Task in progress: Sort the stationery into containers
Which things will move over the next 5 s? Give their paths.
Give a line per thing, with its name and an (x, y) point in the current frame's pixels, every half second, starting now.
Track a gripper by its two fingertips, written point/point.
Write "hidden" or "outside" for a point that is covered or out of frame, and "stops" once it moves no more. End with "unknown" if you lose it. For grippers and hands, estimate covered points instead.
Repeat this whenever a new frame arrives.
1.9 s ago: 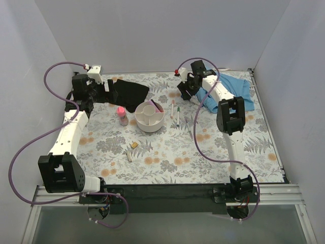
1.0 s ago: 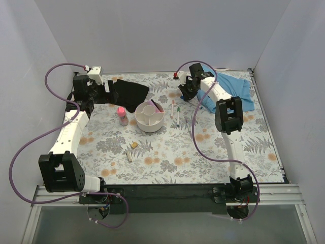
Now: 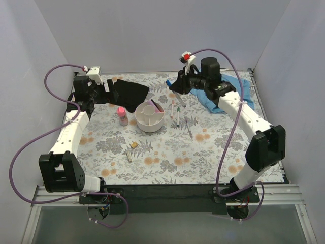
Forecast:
blue-capped marker: (176, 94) (164, 101) (155, 100) (154, 103) (155, 107) (157, 111) stops
robot's left gripper: (103, 95)/(118, 94) (102, 96)/(118, 95) (101, 93)/(117, 92) (102, 96)/(117, 94) (103, 98)/(118, 97) (103, 99)/(118, 97) (99, 94)/(115, 92) (91, 94)/(108, 92) (93, 95)/(110, 92) (95, 97)/(111, 95) (95, 98)/(111, 96)
robot's right gripper: (169, 87)/(170, 86) (154, 91)/(156, 90) (151, 93)/(153, 91) (149, 97)/(151, 95) (151, 102)/(153, 100) (152, 102)/(156, 98) (180, 93)/(188, 92) (185, 112)/(188, 111) (172, 112)/(178, 110) (174, 108)/(178, 107) (176, 108)/(181, 107)

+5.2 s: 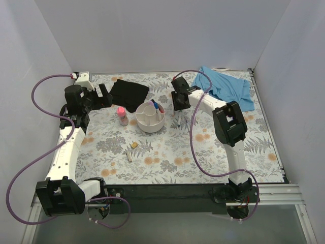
green-capped marker: (180, 117) (179, 114) (180, 114) (186, 110) (178, 98) (165, 103) (158, 110) (157, 111) (158, 114) (160, 119) (160, 119)
robot's left gripper: (95, 98)/(111, 96) (95, 100)/(112, 98) (95, 101)/(111, 98) (94, 100)/(110, 98) (95, 102)/(111, 100) (96, 104)/(112, 103) (95, 104)/(111, 104) (94, 105)/(111, 104) (95, 106)/(111, 105) (95, 104)/(111, 103) (96, 104)/(112, 103)
robot's right gripper: (177, 110)/(183, 108) (178, 111)/(179, 111) (176, 111)/(178, 111) (183, 108)/(183, 108) (170, 94)/(170, 94) (160, 99)/(160, 99) (156, 105)/(156, 105) (154, 106)/(154, 106) (155, 105)/(155, 105) (156, 104)/(159, 99) (174, 78)/(183, 76)

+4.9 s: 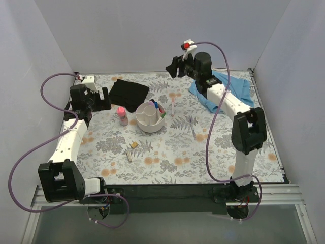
orange-capped marker: (173, 107) (173, 107) (173, 107) (173, 107) (173, 107) (174, 104) (159, 112) (155, 113) (153, 114) (159, 117) (160, 119)
robot's left gripper: (94, 102)/(111, 101) (99, 100)/(114, 100) (100, 105)/(115, 104) (100, 105)/(114, 104) (99, 105)/(114, 105) (105, 108)/(118, 106) (104, 108)/(117, 106) (104, 112)/(117, 111) (103, 112)/(117, 111) (104, 111)/(117, 110) (119, 105)/(120, 105)
robot's right gripper: (166, 69)/(175, 65) (177, 105)/(182, 105) (169, 101)/(175, 100) (170, 103)/(174, 102) (174, 102)/(174, 102) (173, 88)/(173, 88) (153, 105)/(153, 105) (151, 106)/(151, 106) (150, 107)/(150, 107) (151, 105)/(154, 101) (174, 84)/(178, 82)

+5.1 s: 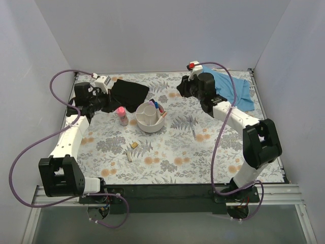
pink-capped bottle: (122, 116) (122, 116) (122, 116) (122, 116) (123, 116) (124, 116) (125, 116) (124, 112) (118, 86) (124, 86) (139, 94)
robot's left gripper: (120, 104)/(121, 104) (118, 98)/(128, 100) (113, 111)/(125, 115) (115, 119)/(127, 124) (119, 114)/(127, 118) (121, 112)/(129, 117) (122, 110)/(129, 114) (121, 109)/(127, 112) (115, 80)/(122, 83) (125, 80)/(131, 84) (140, 90)/(145, 94)
robot's right gripper: (177, 87)/(180, 86) (176, 104)/(181, 102) (176, 104)/(182, 102) (175, 103)/(181, 101) (173, 104)/(178, 102) (172, 105)/(177, 102) (171, 105)/(176, 103) (171, 107)/(175, 104) (171, 106)/(176, 104) (177, 110)/(182, 108) (181, 113)/(186, 111)

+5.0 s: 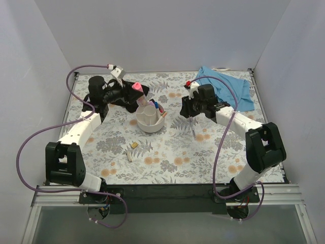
blue-capped marker: (157, 111) (157, 111) (157, 113) (156, 113) (156, 113) (156, 113) (156, 113) (160, 113) (174, 118) (178, 125) (179, 128)
green-capped marker: (160, 119) (160, 119) (159, 121) (158, 122) (158, 122) (158, 121) (159, 120) (162, 121) (177, 125) (180, 132) (178, 134)
orange-capped marker: (160, 119) (160, 119) (159, 121) (157, 122) (157, 122) (157, 121) (158, 120) (162, 120) (177, 124) (180, 131) (178, 133)
pink-capped bottle: (140, 94) (144, 100) (146, 101) (148, 107) (149, 112) (148, 112) (148, 112) (152, 113) (167, 121) (170, 126) (170, 126)
white round organizer: (150, 117) (150, 117) (150, 118) (150, 118) (149, 118) (149, 118) (149, 118) (153, 120) (167, 127) (169, 132) (169, 132)
purple highlighter with black cap: (155, 105) (155, 105) (157, 106) (157, 107) (156, 107) (156, 107) (155, 107) (158, 108) (167, 114) (169, 120) (171, 120)
robot's left gripper: (139, 89)/(144, 93) (144, 94)/(148, 98) (146, 95)/(151, 98) (145, 101)/(150, 105) (139, 90)/(147, 93) (124, 112)/(125, 112) (130, 124)/(131, 124) (139, 116)/(140, 116) (160, 116)/(161, 116) (151, 110)/(161, 108) (129, 106)/(140, 105)
robot's right gripper: (181, 113)/(186, 110) (185, 117)/(191, 114) (190, 120)/(196, 118) (190, 120)/(196, 118) (189, 122)/(195, 119) (176, 109)/(177, 109) (165, 116)/(165, 116) (167, 117)/(167, 117) (176, 117)/(176, 117) (183, 113)/(183, 113) (189, 125)/(190, 124)

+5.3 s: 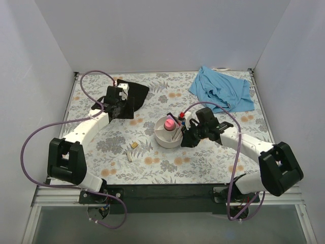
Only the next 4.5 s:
blue-capped marker: (179, 130) (179, 127) (177, 123) (176, 120) stops
green-capped marker: (177, 136) (178, 132) (179, 128) (179, 125) stops
orange-capped marker: (177, 134) (178, 130) (179, 127) (179, 124) stops
purple highlighter with black cap: (173, 119) (169, 119) (165, 120) (163, 121) stops
small yellow eraser: (134, 145) (134, 145) (134, 145) (134, 145) (134, 145) hidden (155, 114) (158, 119) hidden (160, 129)
robot's left gripper: (121, 115)/(133, 116) (125, 138)/(137, 143) (129, 142)/(139, 146) (135, 142)/(138, 144) (137, 126)/(140, 128) (150, 114)/(153, 115) (154, 111)/(157, 113) (157, 117)/(159, 118) (158, 122)/(161, 123) (159, 124)/(163, 126)
robot's right gripper: (181, 145)/(182, 144) (180, 141)/(181, 140) (186, 135)/(187, 134) (189, 131)/(190, 130) (192, 130)/(193, 129) (193, 130)/(195, 129) stops

